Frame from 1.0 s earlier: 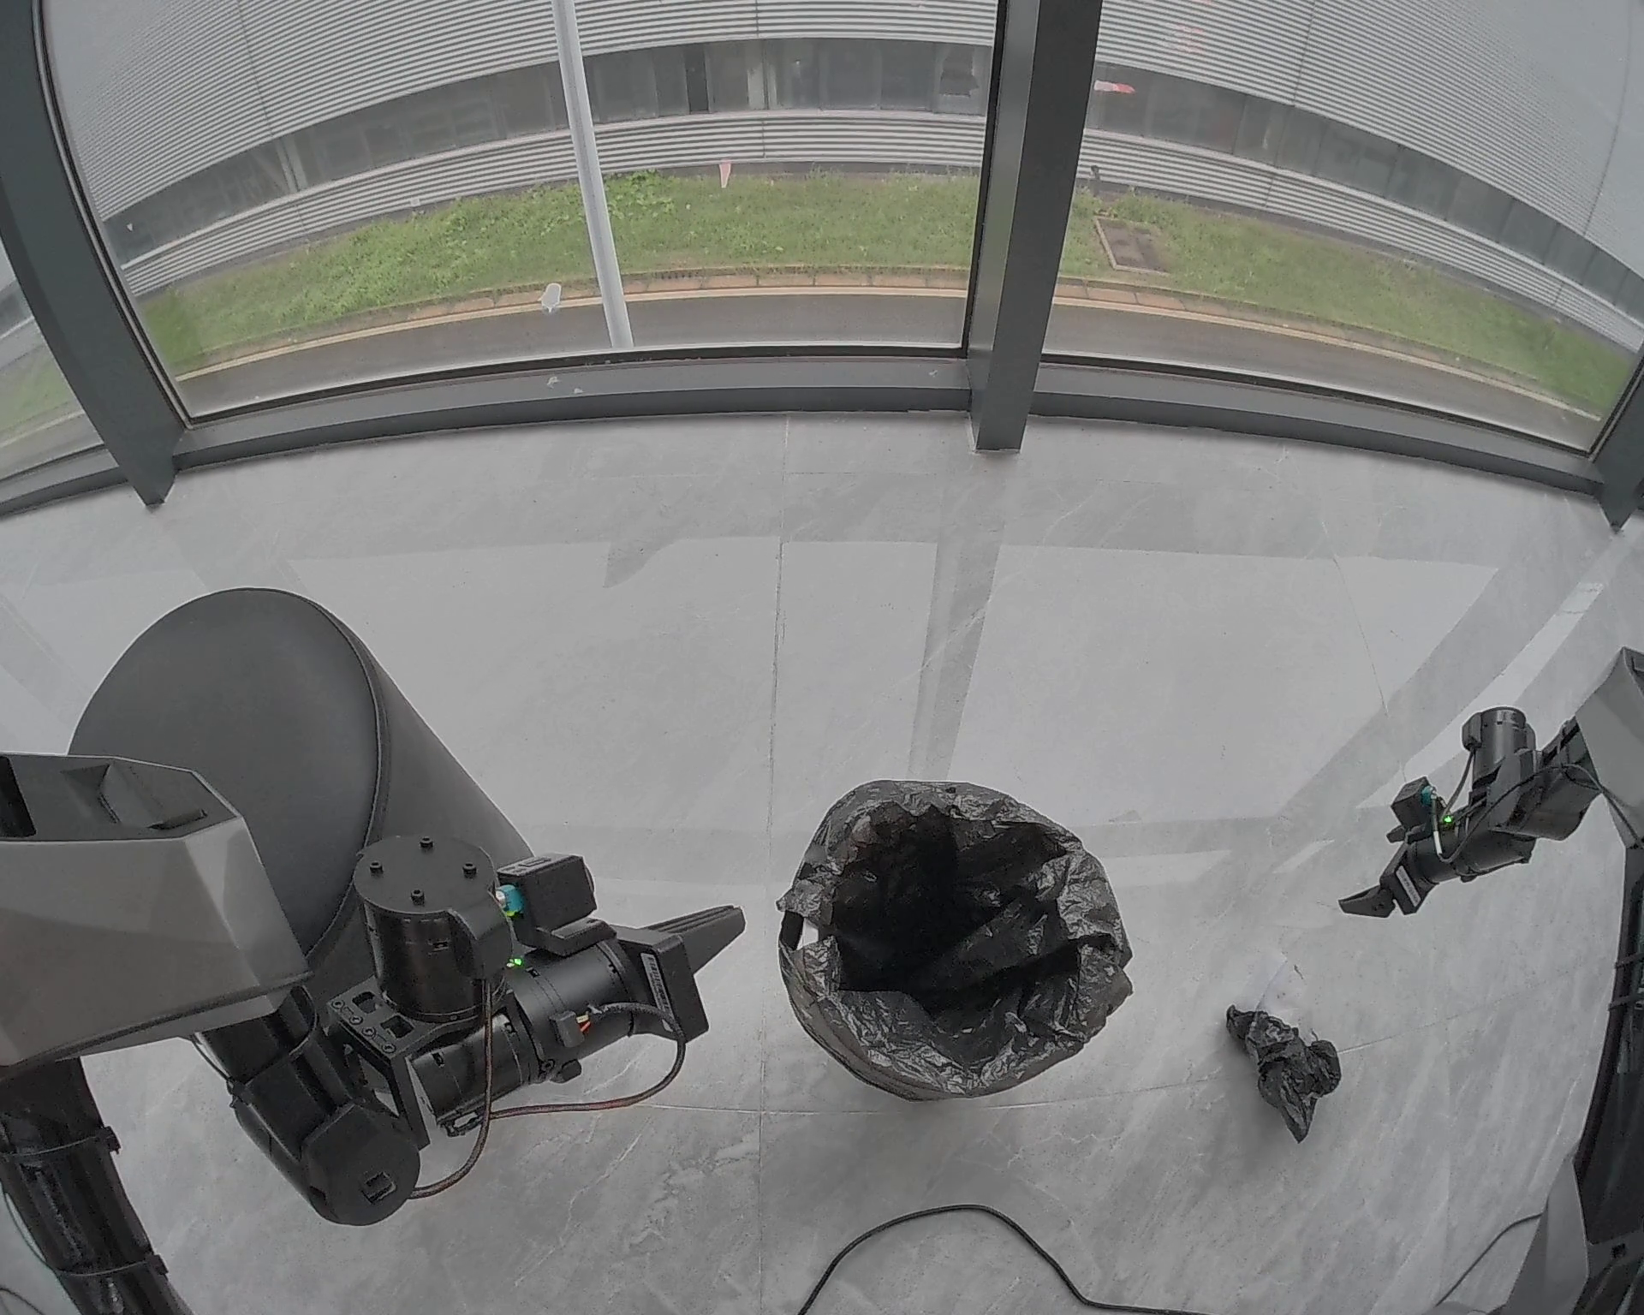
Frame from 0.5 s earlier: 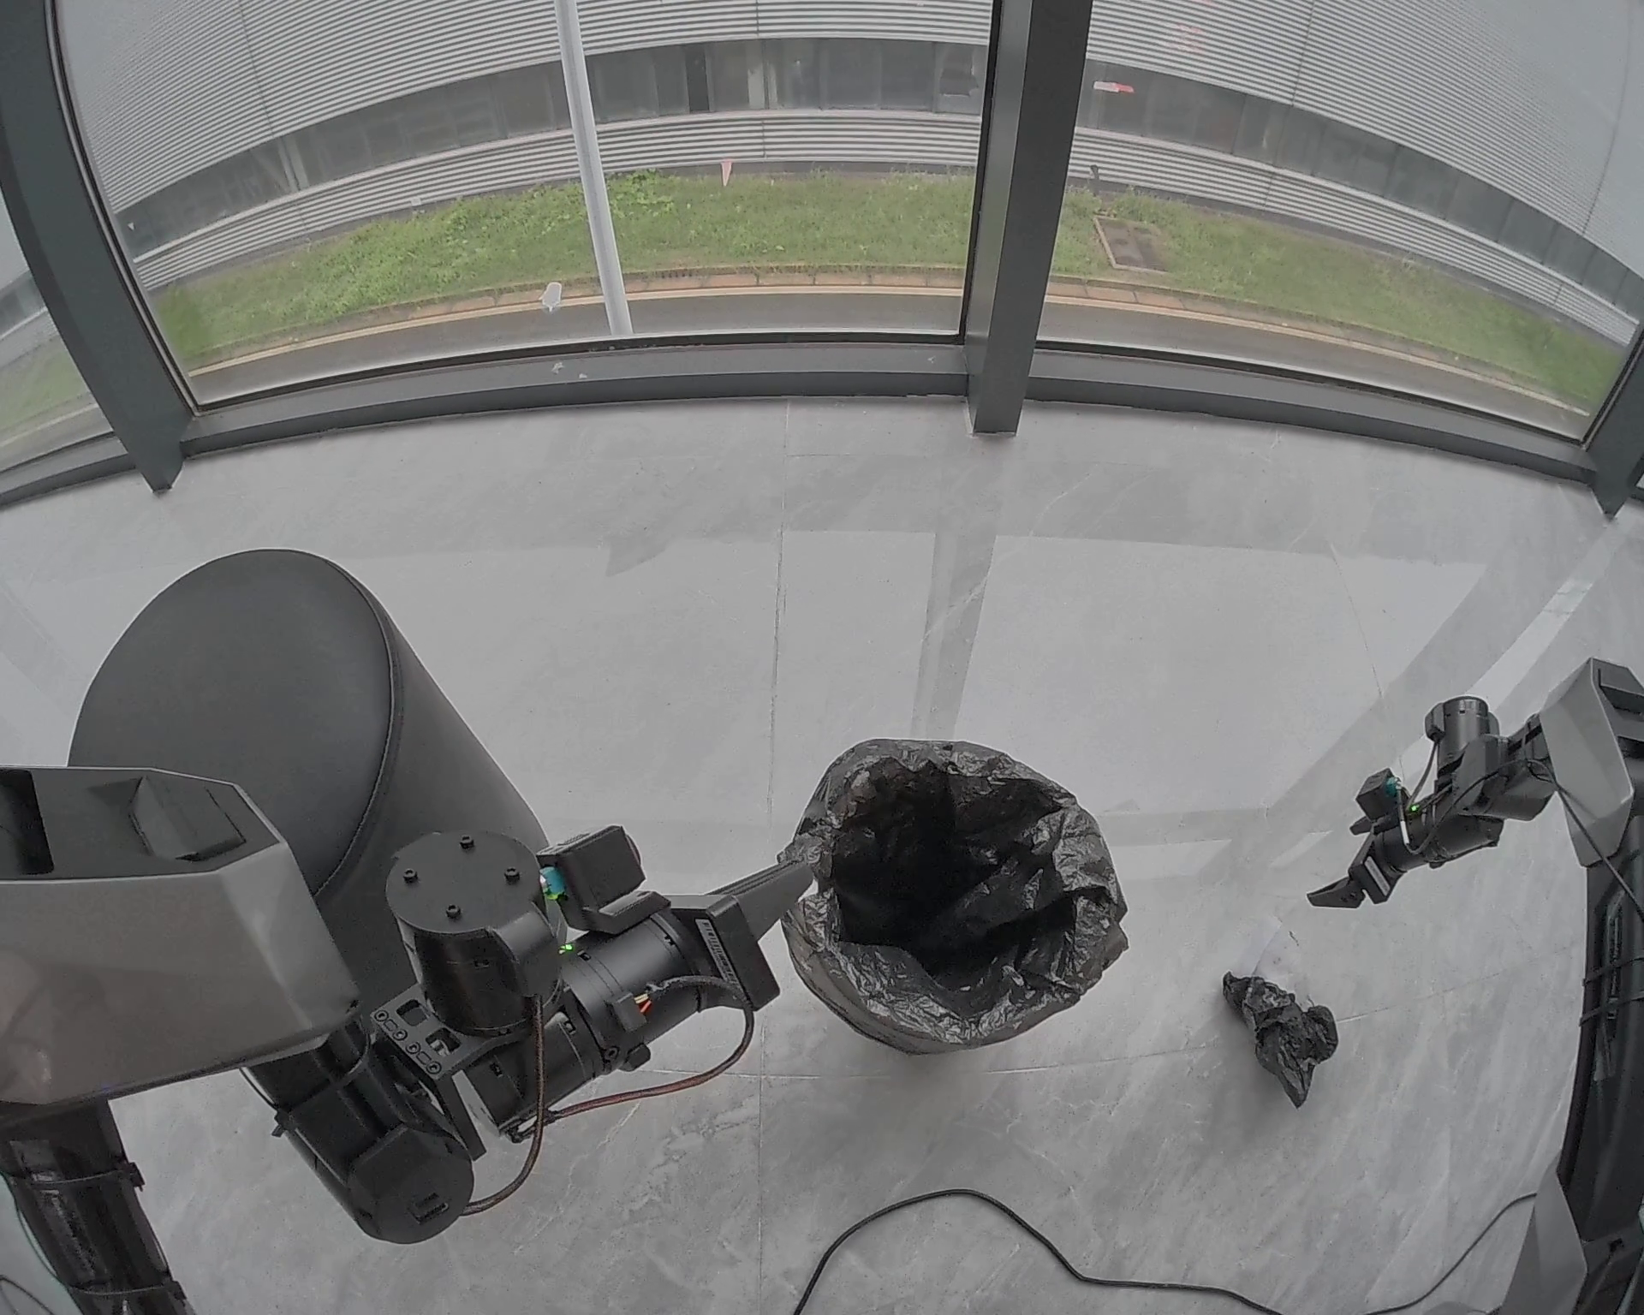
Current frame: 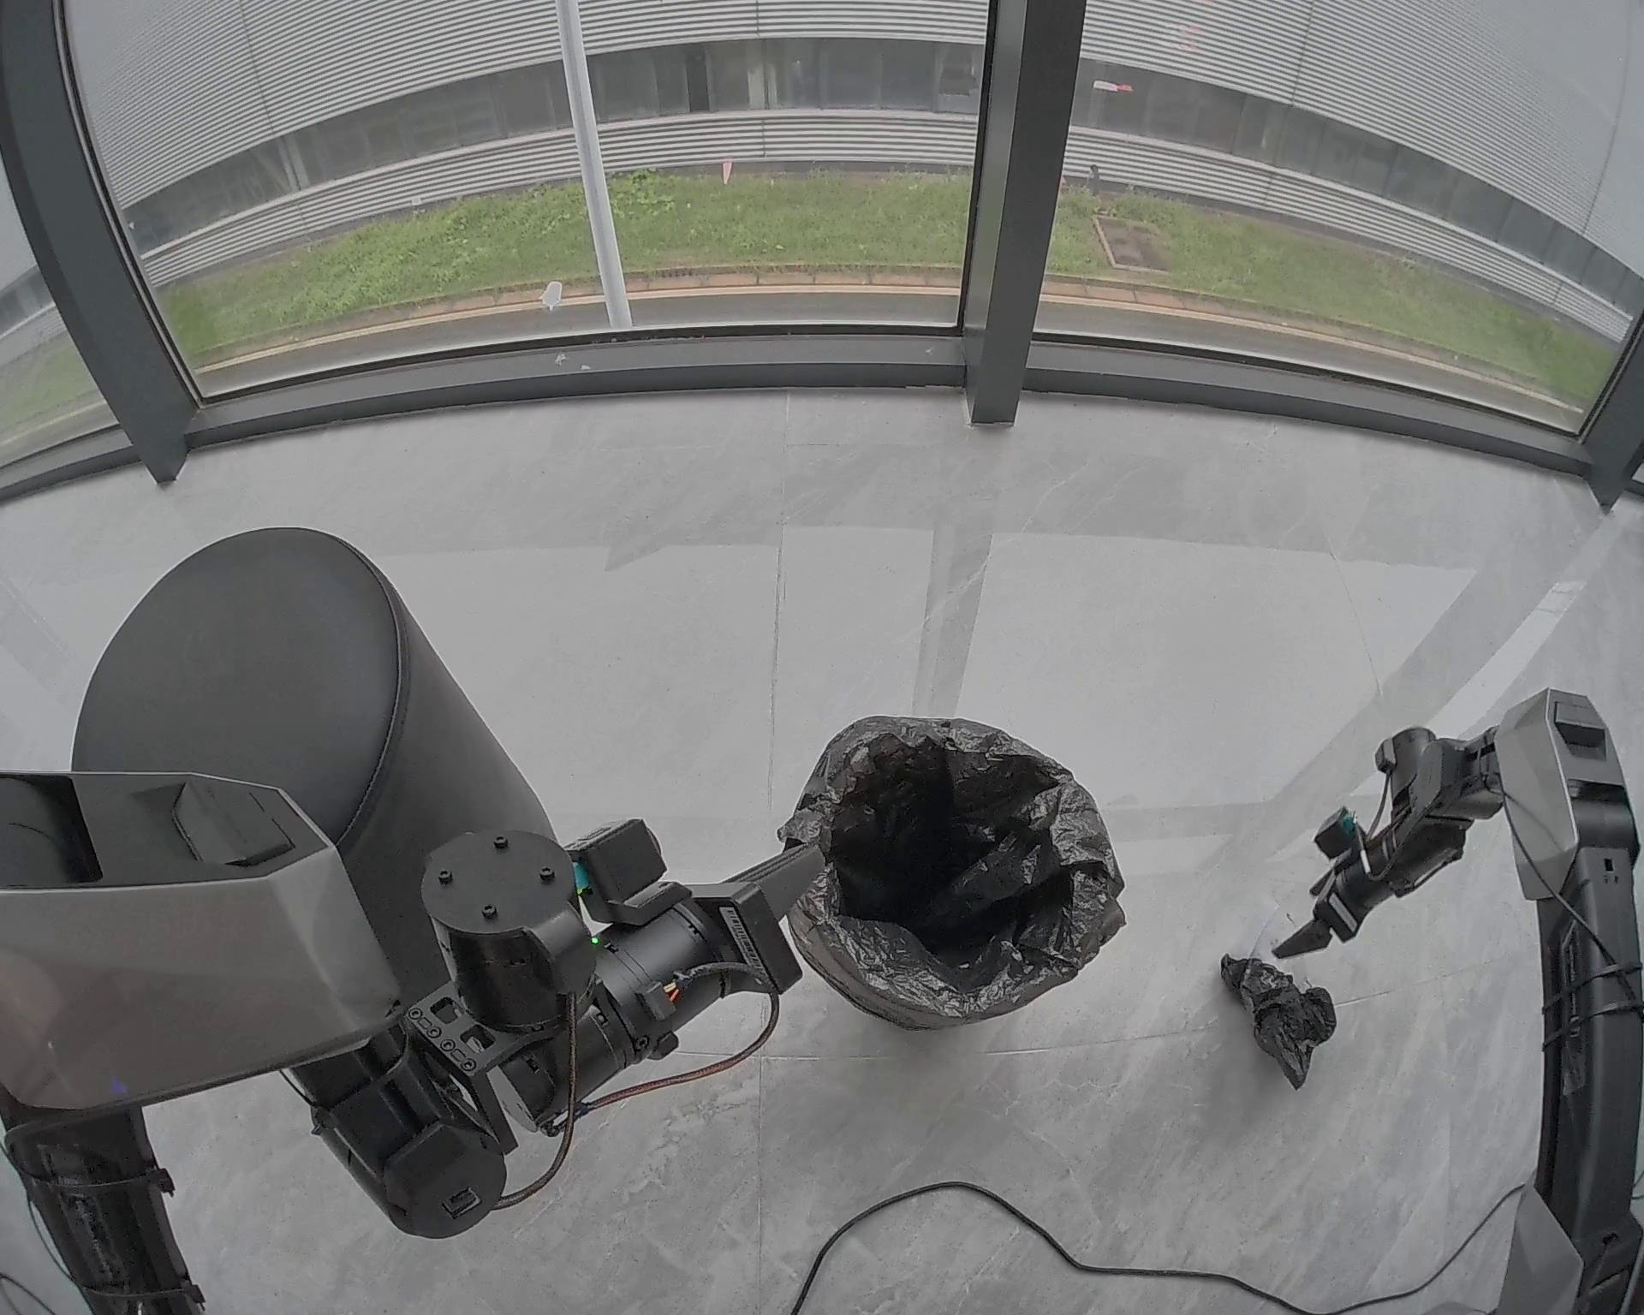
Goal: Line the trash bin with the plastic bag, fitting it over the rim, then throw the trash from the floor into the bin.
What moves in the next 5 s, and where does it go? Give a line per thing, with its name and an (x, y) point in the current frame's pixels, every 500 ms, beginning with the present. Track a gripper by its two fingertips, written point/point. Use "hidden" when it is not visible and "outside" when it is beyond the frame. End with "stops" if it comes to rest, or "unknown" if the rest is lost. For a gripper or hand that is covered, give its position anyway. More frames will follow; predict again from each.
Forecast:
crumpled black and white plastic trash: (1277, 1007) (1291, 1010) (1299, 1008) (1325, 915) (1269, 732) (1130, 683) (1042, 812) (994, 918) (952, 964) (935, 976) (935, 976)
robot's left gripper: (812, 864)/(818, 864) (823, 867)/(829, 866) (842, 844)/(848, 844) (851, 821)/(857, 820) (843, 763)/(850, 762) (822, 732)/(830, 733) (824, 604)/(832, 604) (779, 579)/(787, 579) (760, 585)/(767, 586) (748, 581)/(756, 581) (575, 584)/(583, 585)
robot's right gripper: (1284, 946)/(1318, 890) (1235, 1076)/(1270, 1021) (1250, 988)/(1255, 983) (1284, 914)/(1289, 911) (1265, 675)/(1271, 673) (1039, 606)/(1046, 602) (993, 805)/(999, 799) (924, 932)/(930, 923) (884, 965)/(940, 881) (903, 906)/(963, 819) (1299, 813)/(1354, 732)

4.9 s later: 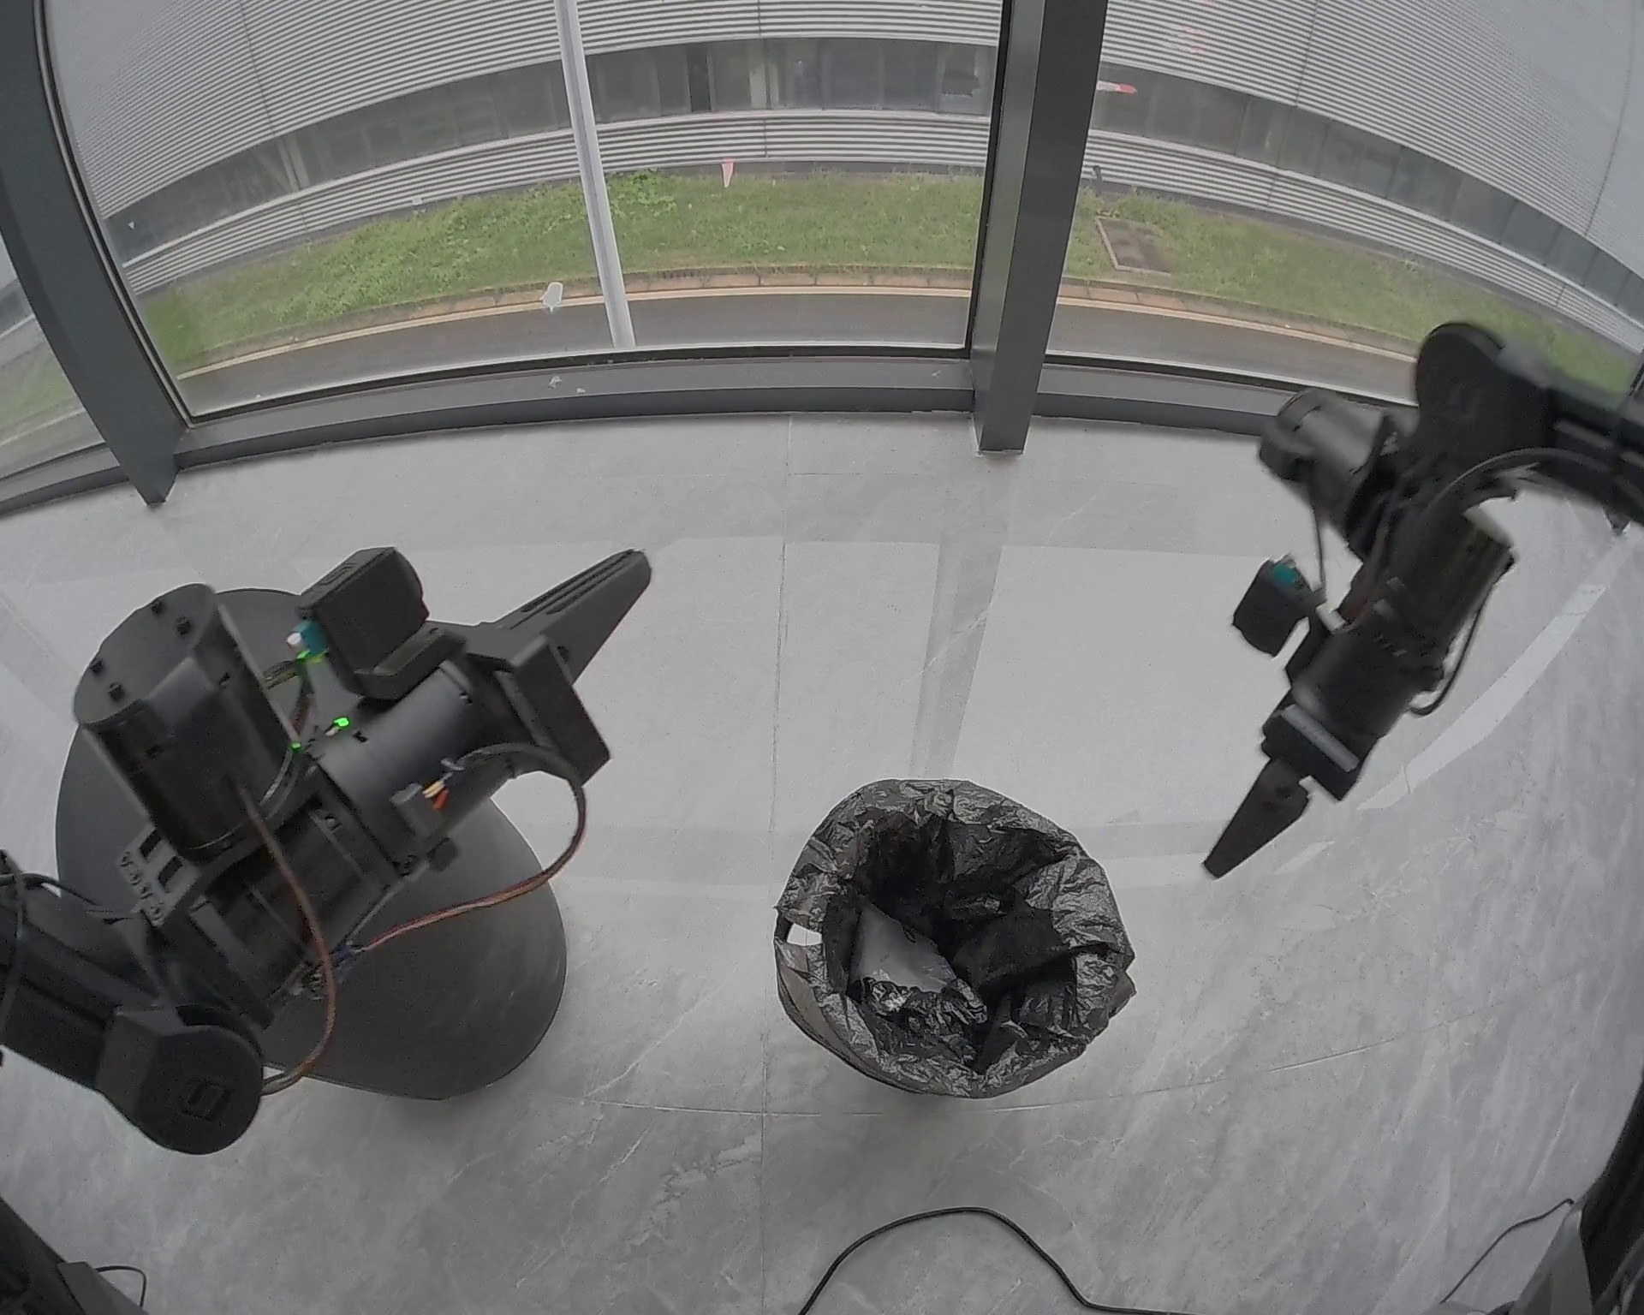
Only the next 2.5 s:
robot's left gripper: (638, 575)/(646, 576) (337, 620)/(343, 621) (148, 736)/(153, 736) (162, 1070)/(168, 1074) (84, 1118)/(89, 1119) (158, 1158)/(165, 1162)
robot's right gripper: (1217, 860)/(1275, 779) (1558, 614)/(1603, 537) (1639, 799)/outside (1568, 1062)/outside (1536, 1119)/(1632, 1040) (1547, 1110)/(1640, 1034)

